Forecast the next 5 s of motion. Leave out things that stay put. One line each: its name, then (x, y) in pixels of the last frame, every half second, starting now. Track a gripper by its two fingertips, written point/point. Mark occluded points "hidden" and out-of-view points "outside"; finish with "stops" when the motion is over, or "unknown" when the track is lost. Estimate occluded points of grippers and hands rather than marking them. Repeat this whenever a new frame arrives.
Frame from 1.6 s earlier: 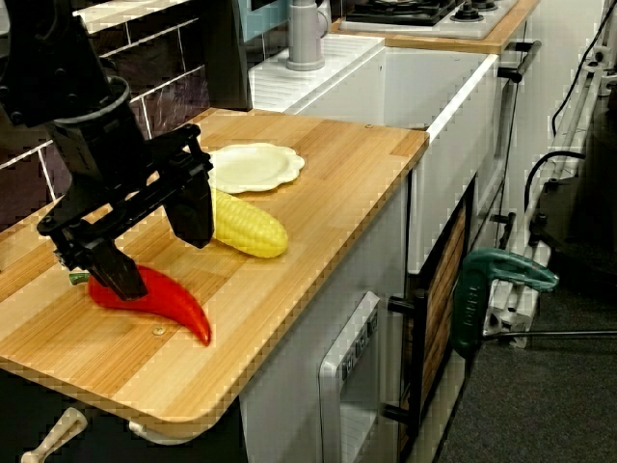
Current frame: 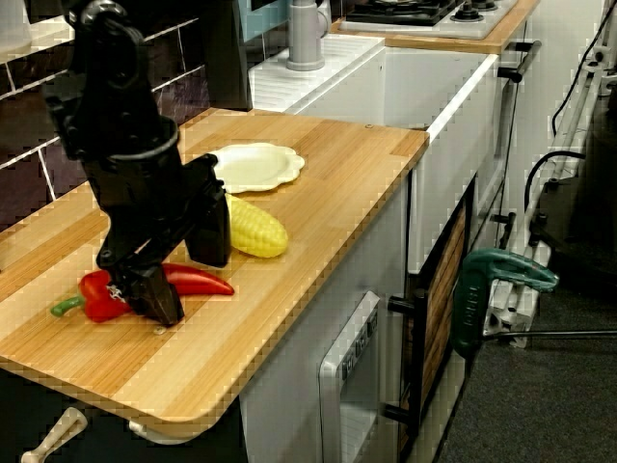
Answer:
red chili pepper: (138, 290) (128, 283) (143, 244) (195, 157) (247, 69) (255, 102) (263, 134) (253, 138) (231, 123) (233, 139) (233, 149)
black robot gripper: (172, 321)/(214, 264) (173, 314)/(203, 277) (193, 276)/(216, 253) (240, 193)/(266, 173) (287, 110)/(315, 94) (290, 137)/(316, 123) (293, 164)/(317, 153) (281, 166)/(304, 155) (259, 150)/(282, 139) (253, 160)/(283, 144) (246, 164)/(284, 141)

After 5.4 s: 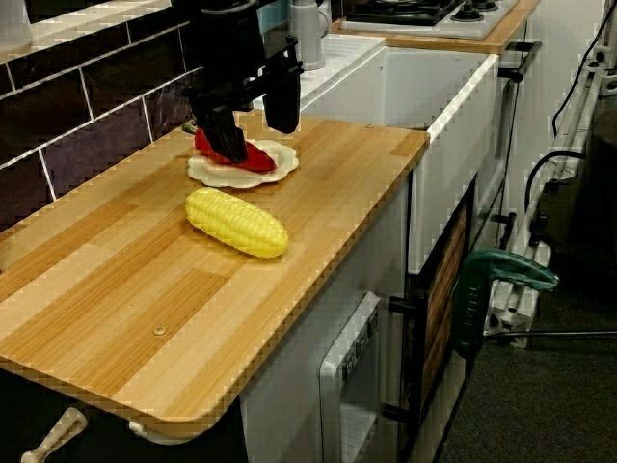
yellow corn cob: (236, 223) (236, 223) (236, 223) (236, 223) (236, 223) (231, 223) (226, 223) (225, 217) (243, 189) (255, 165) (248, 156)
black robot gripper: (238, 160)/(284, 131) (233, 188)/(278, 154) (228, 217)/(271, 178) (224, 245)/(265, 201) (211, 249)/(250, 204) (219, 254)/(255, 212) (226, 259)/(261, 221) (234, 258)/(268, 223) (245, 233)/(282, 198) (252, 210)/(293, 177) (243, 196)/(286, 169)

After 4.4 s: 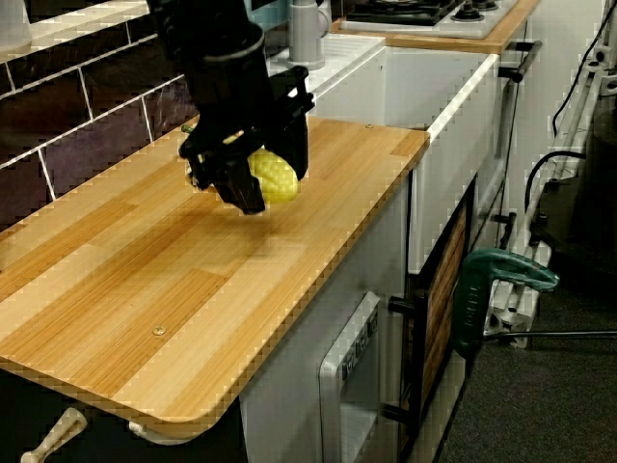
yellow corn cob: (256, 167) (250, 158) (243, 149) (243, 153) (247, 165) (248, 177) (234, 188) (228, 192) stops
black robot gripper: (254, 212)/(294, 178) (245, 199)/(287, 171) (237, 186)/(280, 163) (235, 184)/(278, 162) (237, 191)/(279, 165) (239, 200)/(280, 169) (241, 216)/(282, 175) (229, 209)/(276, 171) (207, 187)/(263, 160) (186, 165)/(250, 150) (200, 162)/(261, 153)

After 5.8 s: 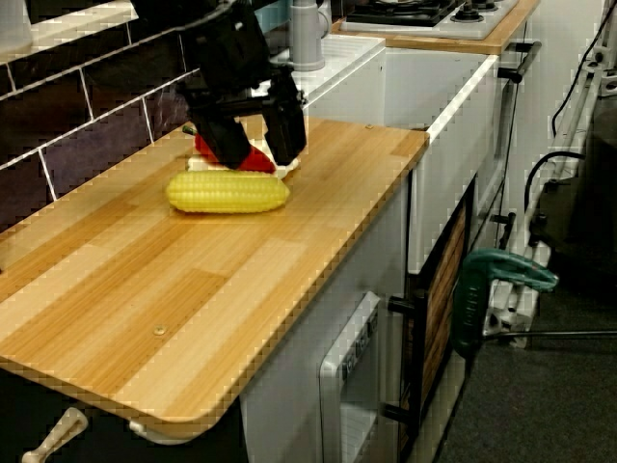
yellow corn cob: (228, 191) (228, 190) (228, 187) (228, 184) (228, 180) (228, 184) (228, 187) (196, 176) (174, 178) (169, 198) (164, 219)
black robot gripper: (238, 166)/(287, 163) (218, 171)/(280, 154) (220, 178)/(270, 155) (221, 184)/(260, 156) (223, 191)/(250, 157) (231, 205)/(258, 171) (240, 219)/(266, 184) (202, 214)/(231, 176) (175, 217)/(207, 176) (164, 232)/(200, 188) (153, 247)/(193, 200)

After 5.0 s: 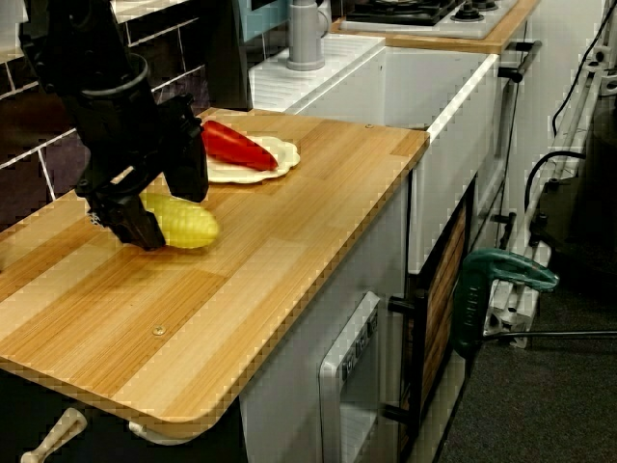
red chili pepper: (232, 148) (232, 148) (232, 148) (232, 148) (232, 148) (232, 148) (232, 148) (233, 146) (235, 136) (237, 127) (210, 149)
yellow corn cob: (164, 219) (179, 217) (194, 214) stops
cream scalloped plate: (244, 159) (244, 159) (244, 159) (244, 159) (244, 159) (244, 159) (244, 159) (245, 160) (250, 163) (255, 165) (256, 166)
black robot gripper: (153, 247)/(193, 200) (156, 231)/(201, 179) (159, 214)/(209, 158) (196, 186)/(244, 142) (232, 159)/(279, 125) (241, 151)/(286, 123) (231, 157)/(273, 130) (225, 162)/(264, 136) (231, 159)/(266, 135) (238, 157)/(268, 133) (212, 184)/(243, 157)

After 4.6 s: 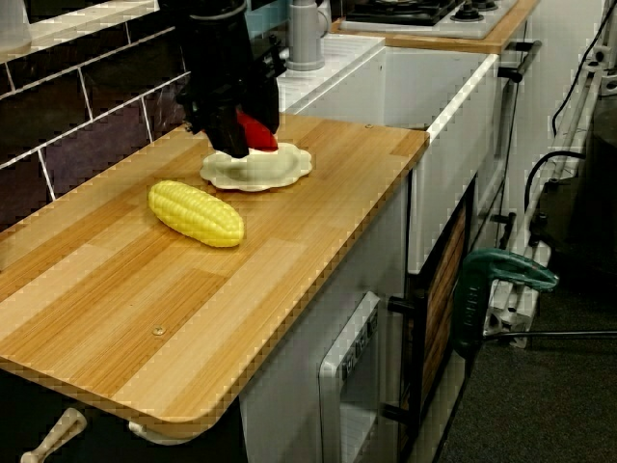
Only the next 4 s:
red chili pepper: (237, 125) (203, 155) (169, 185) (152, 228) (136, 271) (139, 270) (141, 268) stops
black robot gripper: (239, 156)/(268, 133) (205, 191)/(237, 164) (171, 225)/(206, 194) (161, 263)/(202, 225) (150, 302)/(199, 256) (153, 276)/(203, 232) (156, 250)/(206, 209) (159, 224)/(210, 186) (176, 218)/(226, 181)

